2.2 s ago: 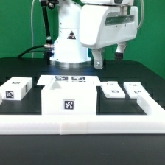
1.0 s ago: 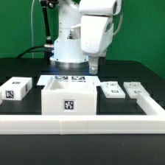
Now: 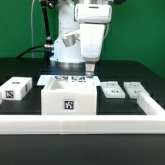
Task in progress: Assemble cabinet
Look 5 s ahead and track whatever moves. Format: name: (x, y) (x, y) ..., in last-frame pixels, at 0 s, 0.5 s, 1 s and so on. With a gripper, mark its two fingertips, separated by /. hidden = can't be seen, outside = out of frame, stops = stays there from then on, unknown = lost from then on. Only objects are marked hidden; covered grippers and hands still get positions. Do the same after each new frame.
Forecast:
white cabinet body: (70, 95) (70, 95) (70, 95) (70, 95) (70, 94) (70, 94) (75, 96) (88, 101) (104, 102) (124, 103) (124, 103)
gripper: (89, 77)/(89, 70) (84, 80)/(84, 73) (81, 89)/(82, 81) (81, 90)/(81, 84) (81, 87)/(81, 86) (81, 87)/(81, 86) (83, 89)/(83, 88) (96, 93)/(96, 93) (103, 94)/(103, 93) (124, 94)/(124, 94) (127, 96)/(125, 93)

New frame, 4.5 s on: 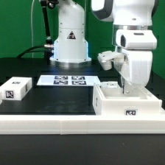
gripper: (124, 94)/(124, 94) (127, 96)/(125, 93) (129, 99)/(122, 90) (129, 93)/(122, 84) (137, 70)/(130, 65) (142, 75)/(137, 70) (135, 85)/(131, 78) (136, 91)/(132, 84) (137, 91)/(134, 84) (135, 89)/(134, 87) (135, 88)/(135, 87)

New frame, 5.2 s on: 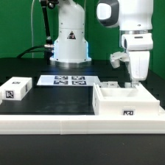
white cabinet door panel: (137, 91) (128, 82) (125, 78) (125, 78) (125, 78) (125, 78) (125, 79) (125, 80) (125, 80) (125, 82) (126, 84)
gripper: (135, 88)/(135, 87) (127, 75)/(127, 74) (123, 75)/(123, 75) (123, 75)/(122, 75) (123, 75)/(123, 75) (123, 76)/(122, 76) (123, 77)/(123, 76) (123, 77)/(123, 76) (123, 76)/(123, 76) (121, 77)/(121, 76) (125, 81)/(124, 80)

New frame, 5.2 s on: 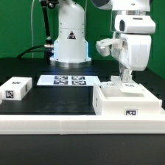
white cabinet door panel: (127, 84) (131, 88) (133, 90) (134, 92) (136, 94) stops
gripper: (125, 81)/(124, 80) (129, 85)/(128, 84) (133, 91)/(133, 90) (135, 94)/(131, 88) (138, 97)/(128, 86) (133, 81)/(125, 72) (124, 72)/(117, 66) (124, 73)/(118, 67) (116, 77)/(111, 71) (114, 87)/(110, 78) (114, 92)/(110, 82)

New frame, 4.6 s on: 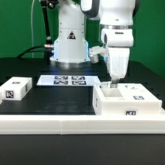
white cabinet door panel: (113, 90) (113, 90) (113, 90) (113, 90) (111, 88) (107, 84) (104, 80) (105, 81) (106, 82) (105, 83) (108, 87)
gripper: (114, 88)/(110, 79) (114, 91)/(110, 83) (112, 88)/(112, 87) (111, 87)/(111, 87) (108, 77)/(108, 76) (102, 73)/(102, 72) (102, 74)/(102, 73) (104, 76)/(104, 75) (105, 77)/(104, 77) (102, 79)/(102, 78) (104, 83)/(103, 82)

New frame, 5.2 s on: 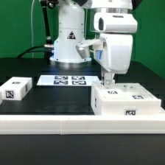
white cabinet door panel: (110, 90) (112, 93) stops
gripper: (106, 86)/(106, 85) (109, 90)/(108, 89) (110, 91)/(107, 88) (113, 95)/(105, 85) (110, 82)/(105, 75) (105, 79)/(106, 72) (100, 78)/(113, 74) (98, 79)/(124, 75) (98, 81)/(128, 80) (96, 85)/(127, 84) (96, 98)/(126, 96)

